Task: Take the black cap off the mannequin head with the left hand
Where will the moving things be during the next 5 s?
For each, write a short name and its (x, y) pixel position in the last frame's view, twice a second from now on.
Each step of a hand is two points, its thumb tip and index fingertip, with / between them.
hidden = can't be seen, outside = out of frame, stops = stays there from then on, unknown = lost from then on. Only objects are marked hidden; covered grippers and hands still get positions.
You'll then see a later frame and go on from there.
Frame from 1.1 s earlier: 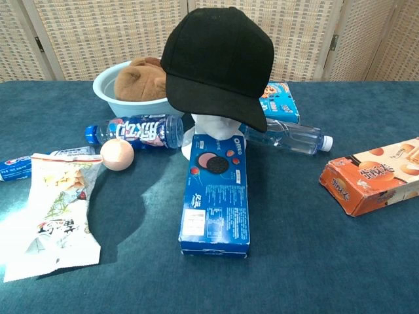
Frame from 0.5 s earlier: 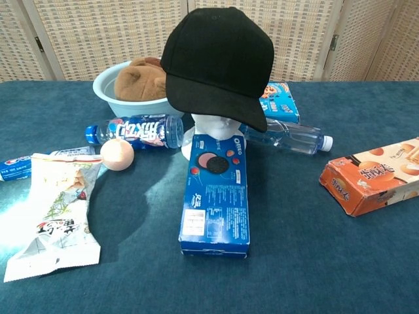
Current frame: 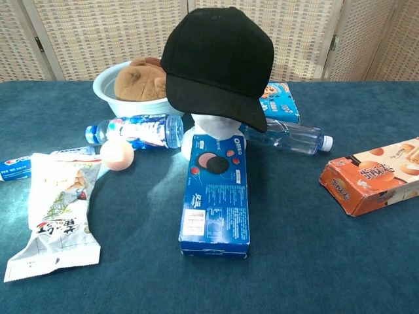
black baseball cap: (218, 67) (218, 67) (218, 67) (218, 67) (218, 67) (218, 66) (219, 59) (220, 46) (221, 31) (195, 25) (152, 24)
left robot hand: outside (52, 150)/(90, 97) (126, 138)/(159, 94) (176, 132)/(202, 94) (201, 124)/(218, 94) (213, 113)/(218, 94) (212, 100)/(208, 87) (205, 77)/(193, 68) (207, 29)/(193, 21) outside outside

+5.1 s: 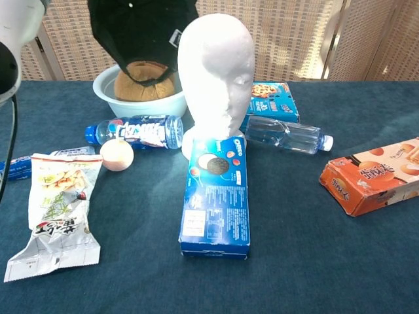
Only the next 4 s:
black baseball cap: (143, 24) (66, 27) (28, 55) (19, 78) (23, 104) (24, 122) (24, 130) stops
left robot hand: outside outside outside outside (13, 74)/(4, 61) (8, 122)/(10, 109) (0, 148)/(25, 121) (0, 154)/(7, 116) outside

